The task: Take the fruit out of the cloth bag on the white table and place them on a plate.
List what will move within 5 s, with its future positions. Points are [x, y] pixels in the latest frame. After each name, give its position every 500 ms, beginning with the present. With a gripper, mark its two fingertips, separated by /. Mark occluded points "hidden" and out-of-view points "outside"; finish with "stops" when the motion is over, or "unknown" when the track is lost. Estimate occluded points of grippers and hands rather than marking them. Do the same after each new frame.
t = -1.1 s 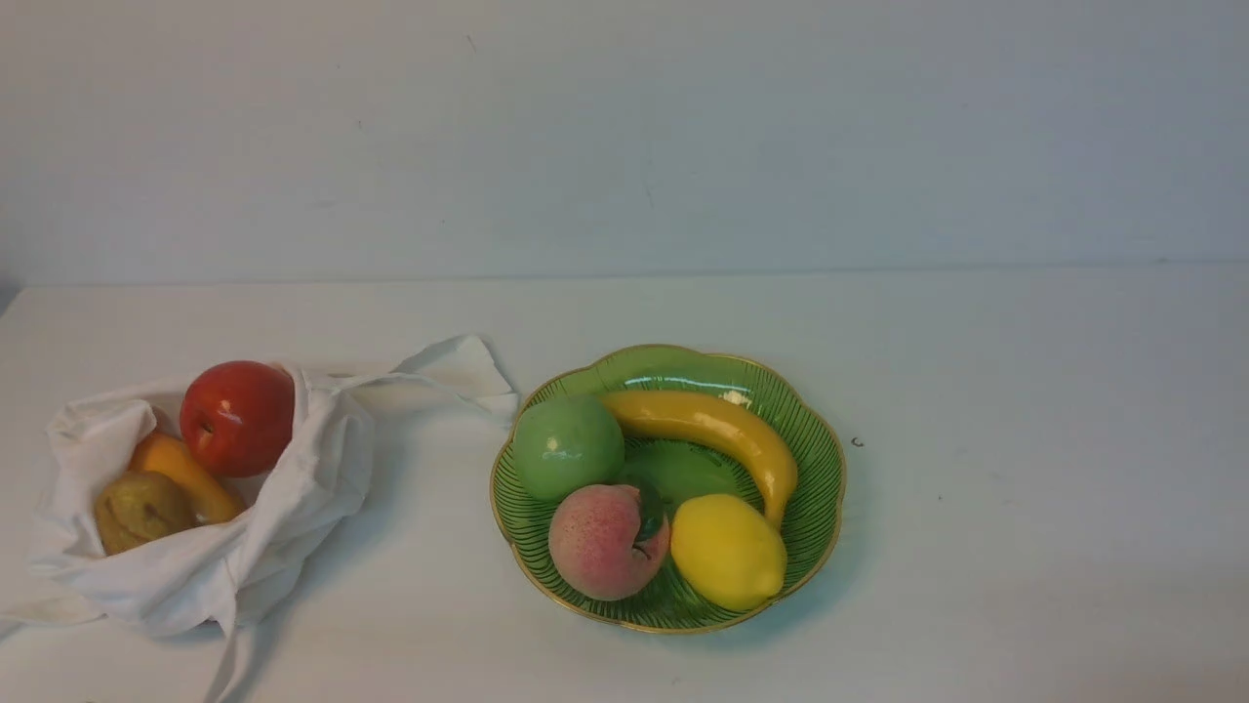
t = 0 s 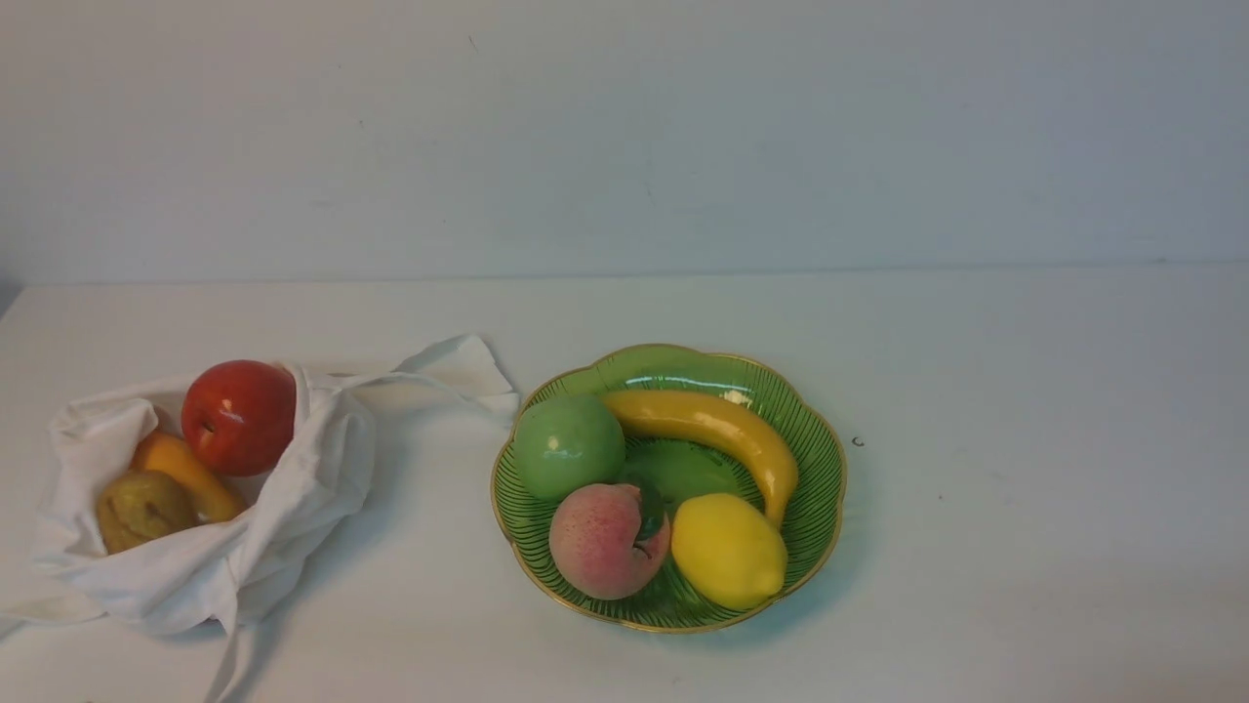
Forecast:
robot's left gripper: outside outside [41, 612]/[41, 612] outside [199, 480]/[199, 480] [166, 366]/[168, 365] [165, 375]/[253, 358] [179, 404]/[276, 384] [229, 402]/[238, 400] [231, 401]/[246, 402] [209, 408]/[297, 419]

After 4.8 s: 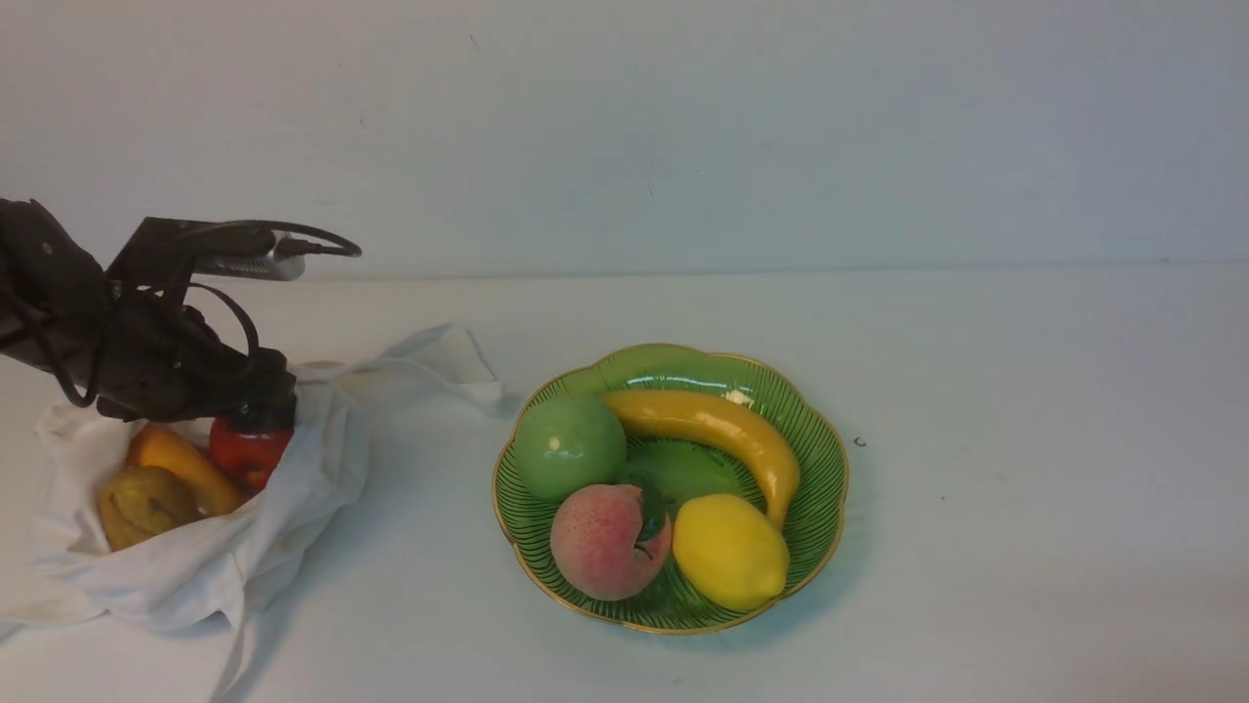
red apple: [254, 428] [254, 418] [251, 380] [334, 343] [573, 367] [695, 420] [692, 459] [683, 460] stops
white cloth bag: [207, 496] [213, 484] [235, 475] [243, 468] stops
orange-yellow mango: [185, 473] [191, 467] [215, 454] stops
brownish-green pear: [146, 512] [154, 500] [181, 489] [191, 483] stops
robot's left gripper: [210, 405]/[288, 414] [217, 414]/[304, 423] [209, 393]/[290, 403] [197, 320]/[286, 320] [581, 353]/[659, 391] [647, 356]/[725, 402] [637, 350]/[716, 394] [443, 26]/[443, 26] outside outside outside

